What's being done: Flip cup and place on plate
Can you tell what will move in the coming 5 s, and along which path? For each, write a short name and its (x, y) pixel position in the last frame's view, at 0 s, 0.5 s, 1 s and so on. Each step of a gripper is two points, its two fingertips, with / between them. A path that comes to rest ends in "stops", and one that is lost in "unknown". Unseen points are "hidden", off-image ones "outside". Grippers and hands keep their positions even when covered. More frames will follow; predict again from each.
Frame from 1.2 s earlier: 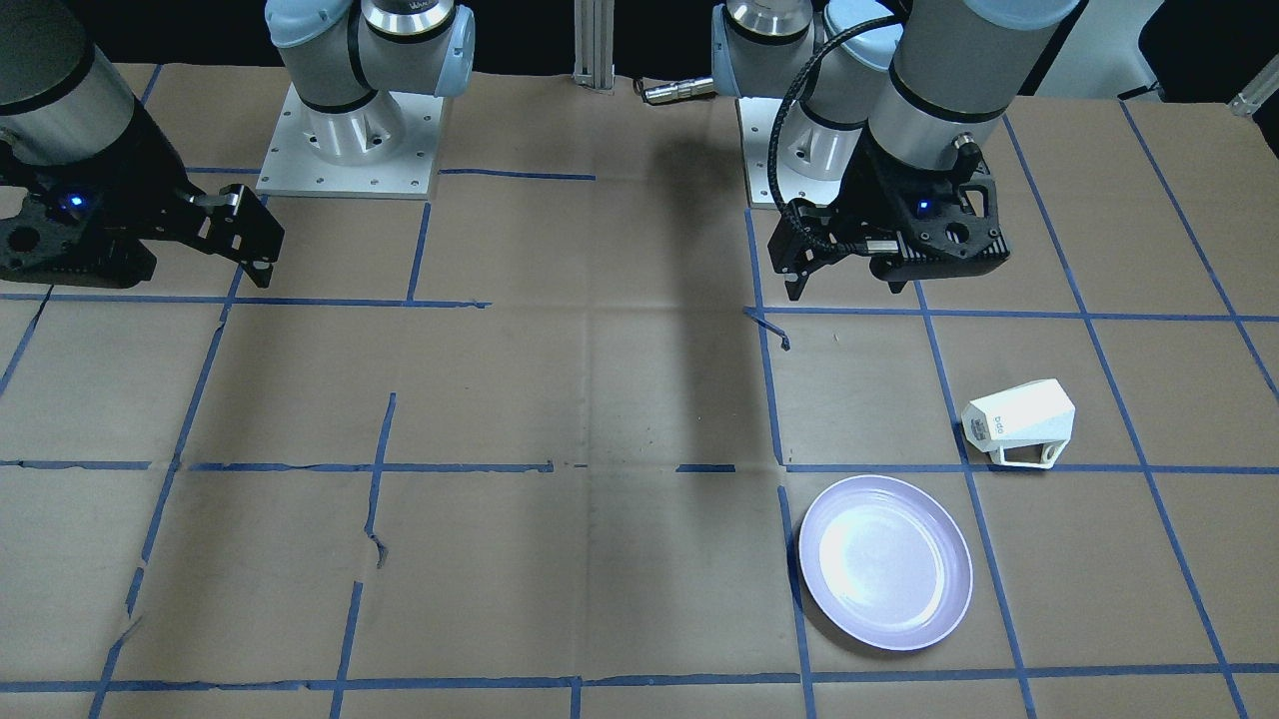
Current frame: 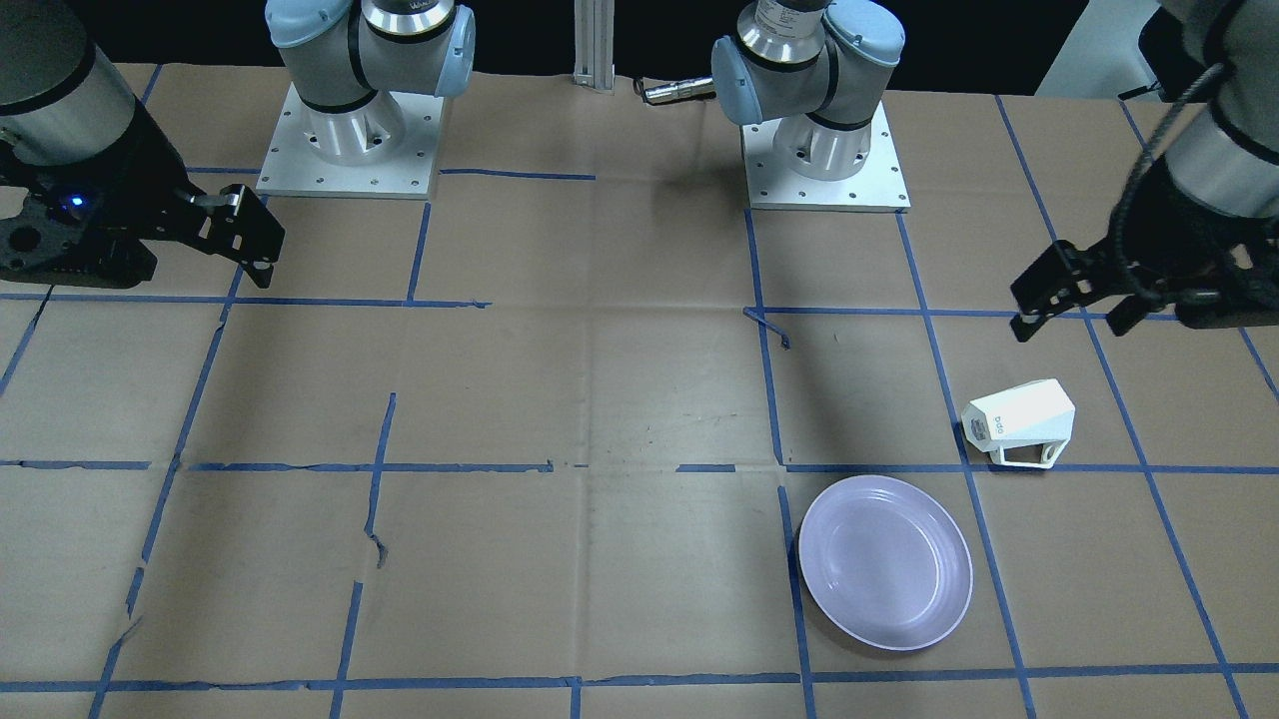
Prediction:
white angular cup: (1019, 421) (1019, 421) (1019, 421) (1019, 421) (1019, 421) (1019, 423) (1024, 423) (1063, 406) (1093, 383) (1106, 352) (1071, 382)
robot's left gripper: (1108, 327)/(1020, 332) (1265, 308)/(1184, 305) (1232, 343)/(1178, 327) (1138, 398)/(1127, 372) (1068, 417)/(1078, 387) (1039, 427)/(1061, 400) (1035, 424)/(1049, 408) (1058, 412)/(1060, 410) (1136, 356)/(1137, 354) (1141, 316)/(1140, 314) (1029, 374)/(1025, 374)

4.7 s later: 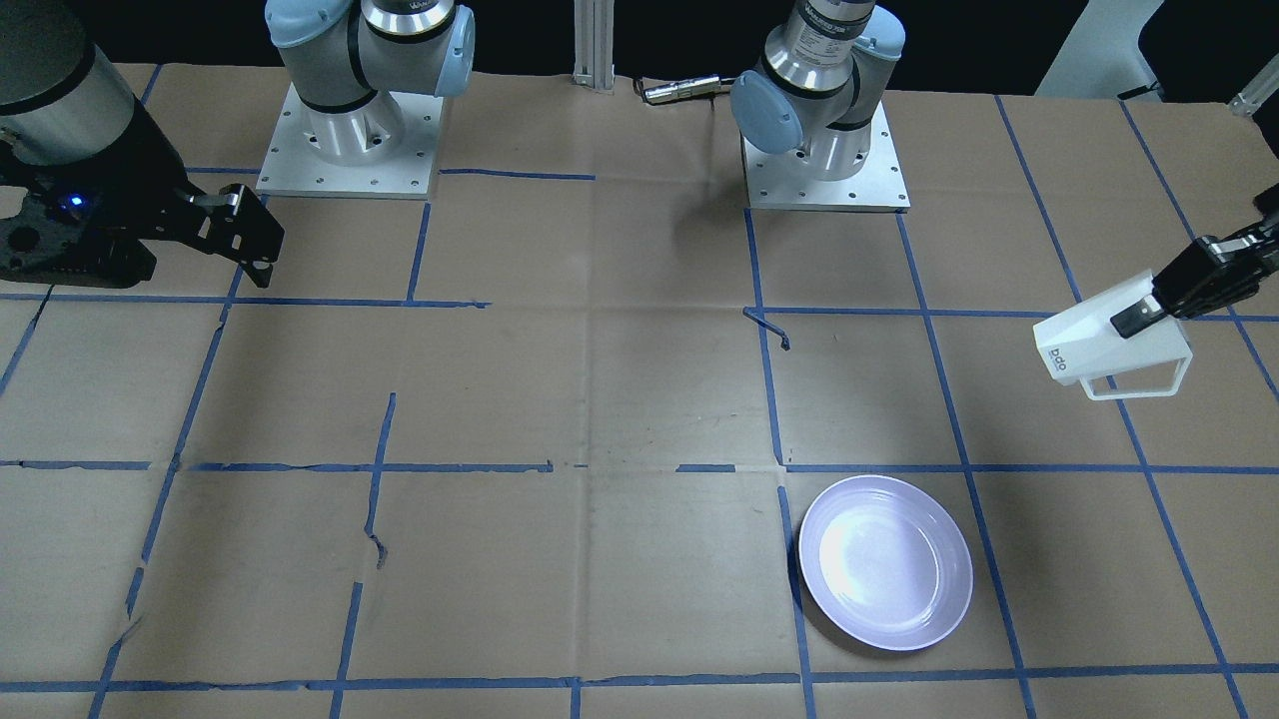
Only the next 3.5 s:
white angular cup: (1111, 342) (1050, 403) (989, 465) (928, 526) (912, 546) (906, 550) (904, 542) (902, 535)
robot's left gripper: (1111, 334)/(1109, 333) (977, 383)/(972, 383) (912, 419)/(907, 419) (889, 505)/(884, 506) (875, 540)/(870, 540) (877, 543)/(868, 543) (917, 504)/(858, 508) (898, 357)/(808, 362)

